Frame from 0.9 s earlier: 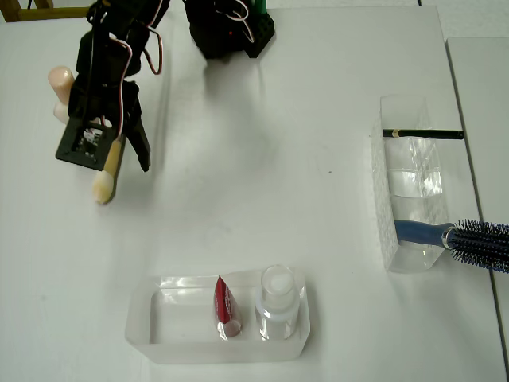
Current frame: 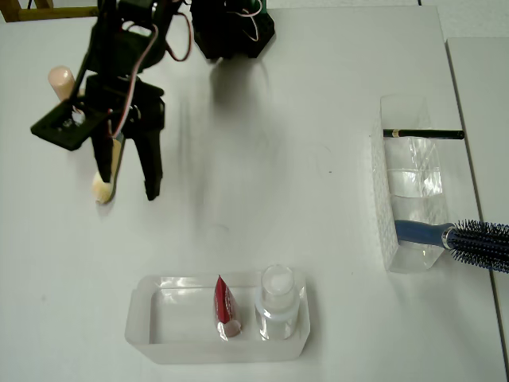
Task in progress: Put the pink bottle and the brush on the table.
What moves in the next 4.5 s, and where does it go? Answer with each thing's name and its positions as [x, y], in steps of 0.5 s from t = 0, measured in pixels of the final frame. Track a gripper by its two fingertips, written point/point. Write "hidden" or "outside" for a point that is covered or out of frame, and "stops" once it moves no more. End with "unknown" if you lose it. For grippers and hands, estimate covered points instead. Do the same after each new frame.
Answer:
gripper: [102, 185]/[140, 202] [179, 192]/[183, 192] [208, 172]/[208, 172] [221, 147]/[221, 147] [224, 140]/[224, 140] stops

